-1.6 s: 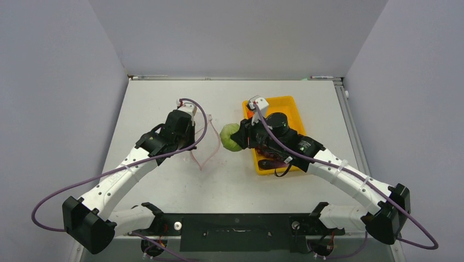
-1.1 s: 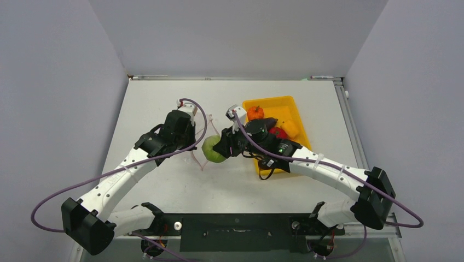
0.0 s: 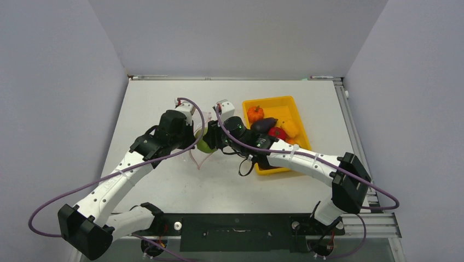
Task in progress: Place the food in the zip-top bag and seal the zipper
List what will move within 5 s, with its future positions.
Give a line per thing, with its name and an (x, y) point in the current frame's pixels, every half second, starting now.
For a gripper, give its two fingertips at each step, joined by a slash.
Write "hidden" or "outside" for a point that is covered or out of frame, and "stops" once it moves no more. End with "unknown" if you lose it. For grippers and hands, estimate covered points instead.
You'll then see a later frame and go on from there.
robot's right gripper: (205, 136)/(211, 134) (206, 134)/(212, 132) (198, 133)/(215, 128) (204, 130)/(223, 124) (228, 131)/(249, 126) (255, 131)/(277, 130) (269, 132)/(291, 133) (271, 133)/(289, 136) (268, 134)/(286, 138) (269, 134)/(285, 138) (271, 128)/(286, 132)

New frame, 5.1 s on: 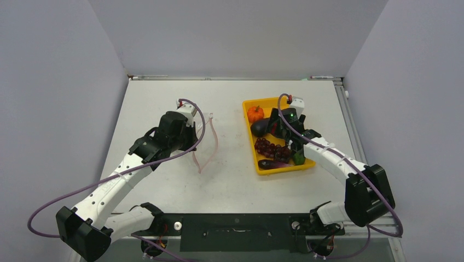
red tomato: (279, 129) (257, 133) (235, 137) (215, 141) (209, 143) (207, 144) (199, 146) (192, 147) stops
robot's right gripper: (270, 125)/(286, 128) (253, 128)/(269, 127) (230, 140)/(244, 133) (210, 146)/(223, 136) (203, 146)/(216, 137) (199, 146)/(213, 137) (198, 146)/(214, 135) (207, 139)/(225, 127) (226, 134)/(247, 125) (258, 124)/(279, 120) (271, 126)/(292, 121)

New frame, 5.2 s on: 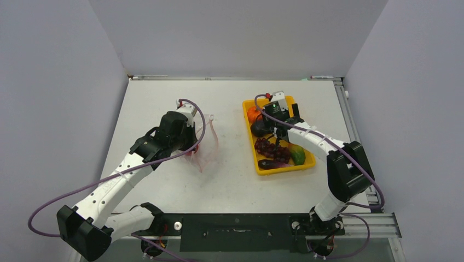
robot's right gripper: (275, 126)/(295, 122) (279, 126)/(297, 123) (279, 127)/(297, 124) (278, 128)/(295, 126) (280, 125)/(293, 124) (269, 118)/(283, 116) (247, 124)/(260, 119) (223, 141)/(233, 133) (207, 150)/(217, 141) (201, 147)/(212, 140) (197, 145)/(209, 138)

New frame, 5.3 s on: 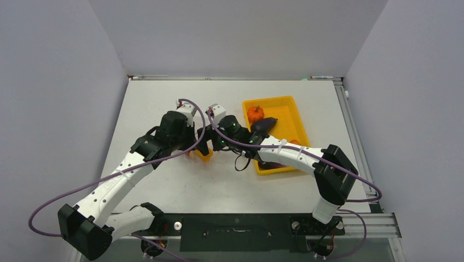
robot's right gripper: (196, 146)/(211, 137) (197, 145)/(213, 135) (209, 137)/(227, 128) (236, 134)/(256, 127) (256, 136)/(276, 133) (243, 147)/(259, 146) (223, 155)/(237, 154) (216, 153)/(228, 153) (213, 148)/(221, 149) (213, 148)/(216, 149) (213, 148)/(213, 148)

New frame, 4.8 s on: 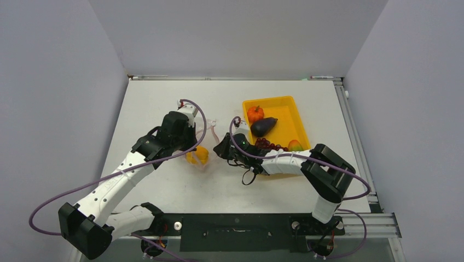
clear zip-top bag: (192, 145) (193, 144) (198, 144) (206, 144) (209, 144) (210, 143) (209, 144) (206, 142) (209, 144) stops
red tomato: hidden hidden (192, 145) hidden (212, 140) (214, 139) (213, 141) (207, 138) (209, 142) (212, 145) (207, 146)
yellow bell pepper: (197, 155) (196, 155) (203, 156) (207, 157) (203, 155) (199, 152) (202, 154) (212, 156) (215, 151) (218, 147) (212, 146)
robot's left gripper: (197, 141)/(197, 141) (192, 145)/(192, 145) (190, 146)/(190, 146) (190, 144)/(190, 144) (198, 150)/(198, 150) (194, 136)/(194, 136) (199, 142)/(199, 142) (190, 132)/(190, 132) (195, 135)/(195, 135) (195, 142)/(195, 142) (189, 135)/(189, 135)
robot's right gripper: (214, 149)/(214, 149) (212, 144)/(212, 144) (209, 138)/(209, 138) (213, 128)/(213, 128) (226, 131)/(227, 131) (226, 123)/(226, 123) (228, 130)/(228, 130) (225, 120)/(226, 120) (222, 126)/(222, 126) (224, 128)/(224, 128) (223, 122)/(223, 122)

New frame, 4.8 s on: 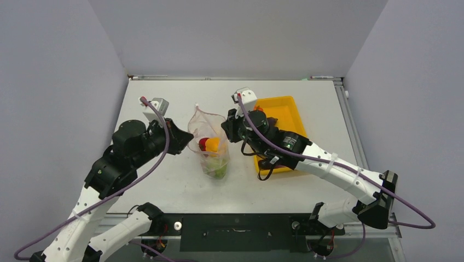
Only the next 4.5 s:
clear zip-top bag: (210, 144) (208, 146) (203, 145) (191, 142) (195, 145) (204, 146) (208, 147) stops
green cabbage: (216, 167) (208, 167) (202, 169) (187, 168) (184, 166) (188, 165) stops
red tomato: (207, 145) (207, 147) (200, 146) (186, 148) (178, 148) (183, 147) (187, 148) stops
yellow bell pepper: (213, 145) (210, 147) (204, 149) (189, 148) (191, 148) (196, 148) (201, 149) (206, 150) stops
robot's left gripper: (192, 135)/(192, 135) (196, 145)/(196, 145) (188, 133)/(188, 133) (179, 125)/(179, 125) (191, 129)/(191, 129) (208, 134)/(208, 134) (216, 141)/(216, 141) stops
robot's right gripper: (222, 124)/(223, 124) (222, 131)/(222, 131) (218, 126)/(218, 126) (207, 123)/(207, 123) (220, 126)/(220, 126) (233, 133)/(234, 133) (243, 140)/(244, 140) (239, 138)/(244, 137) (240, 126)/(252, 124) (251, 118)/(270, 117)

